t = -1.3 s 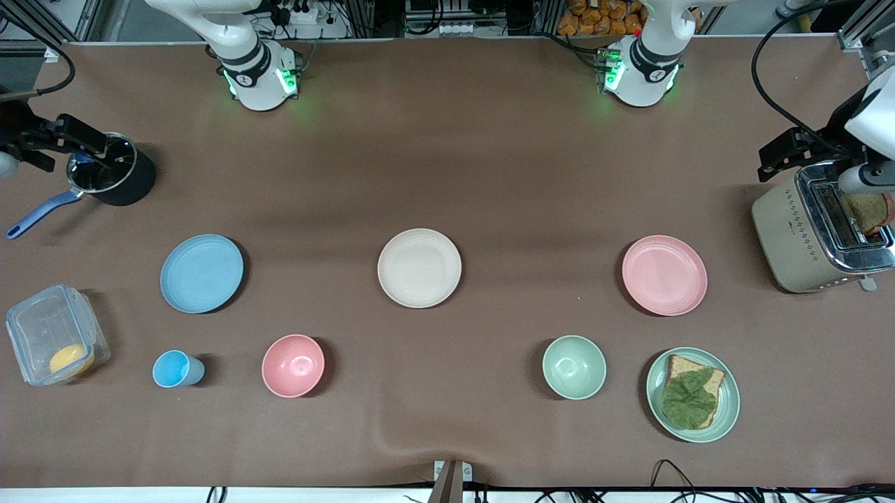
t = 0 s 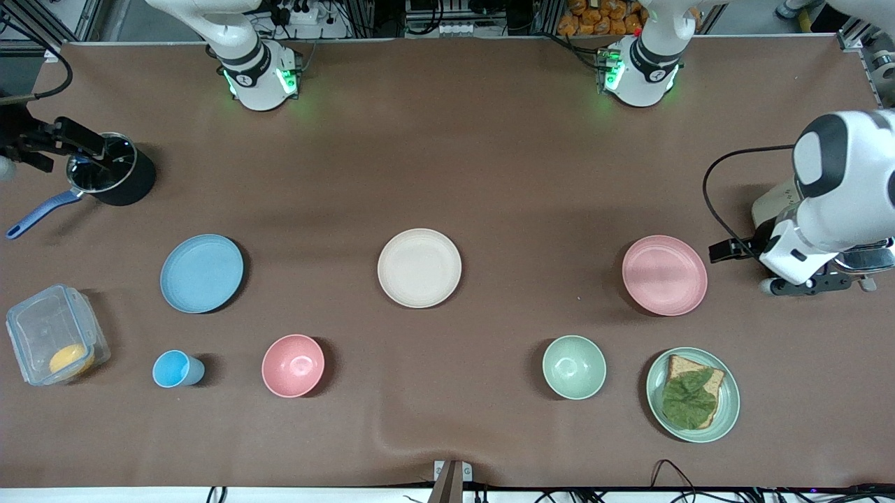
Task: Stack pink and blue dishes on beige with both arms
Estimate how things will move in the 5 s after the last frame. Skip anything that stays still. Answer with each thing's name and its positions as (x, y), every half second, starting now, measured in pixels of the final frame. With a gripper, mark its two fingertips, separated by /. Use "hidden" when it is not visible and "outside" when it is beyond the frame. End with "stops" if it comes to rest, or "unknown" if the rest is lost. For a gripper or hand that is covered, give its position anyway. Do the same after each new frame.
pink plate: (664, 275) (664, 275) (664, 275) (664, 275) (664, 275) (662, 276) (631, 272) (545, 260) (456, 256) (438, 259) (421, 261)
robot's left gripper: (714, 259)/(758, 254) (711, 268)/(749, 264) (695, 270)/(728, 267) (690, 272)/(717, 270) (690, 272)/(714, 269) (701, 272)/(704, 271) (684, 269)/(686, 268) (581, 247)/(583, 247) (479, 244)/(481, 243) (457, 244)/(459, 244) (453, 251)/(455, 251)
robot's right gripper: (55, 167)/(109, 165) (66, 172)/(119, 169) (105, 188)/(152, 185) (108, 196)/(152, 195) (108, 192)/(151, 190) (101, 181)/(147, 174) (56, 225)/(98, 228) (127, 264)/(162, 265) (153, 275)/(186, 275) (145, 268)/(179, 268) (155, 265)/(185, 266)

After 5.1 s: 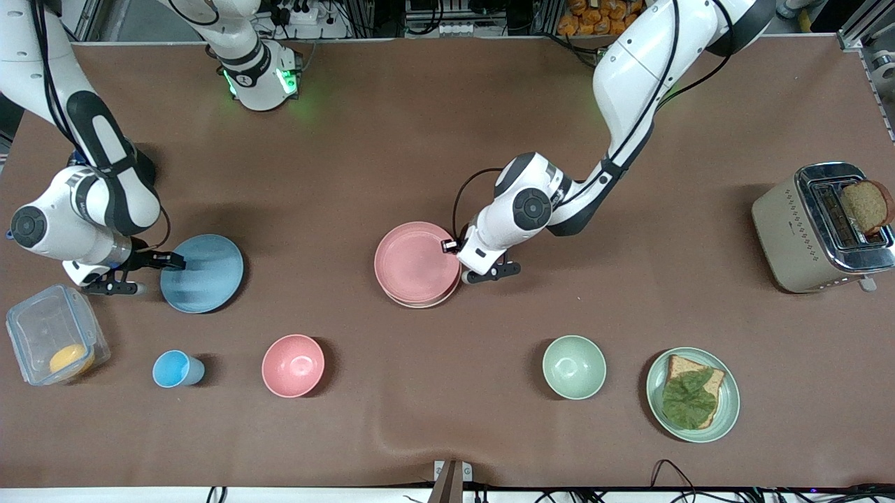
blue plate: (201, 272) (200, 272) (217, 260) (303, 260) (369, 264) (407, 265) (414, 264) stops
robot's left gripper: (452, 251)/(454, 250) (446, 256)/(457, 254) (468, 280)/(504, 272) (607, 264)/(654, 256) (683, 224)/(737, 217) (740, 192)/(799, 185) (745, 180)/(803, 173) (753, 180)/(812, 172) (752, 178)/(811, 171) (751, 168)/(810, 161) (748, 164)/(805, 158)
robot's right gripper: (158, 265)/(182, 266) (164, 271)/(167, 271) (169, 261)/(171, 261) (257, 260)/(259, 259) (345, 258)/(347, 258) (367, 258)/(369, 258) (373, 256)/(375, 256) (376, 256)/(382, 257) (291, 267)/(321, 274) (117, 258)/(157, 258) (66, 206)/(119, 201)

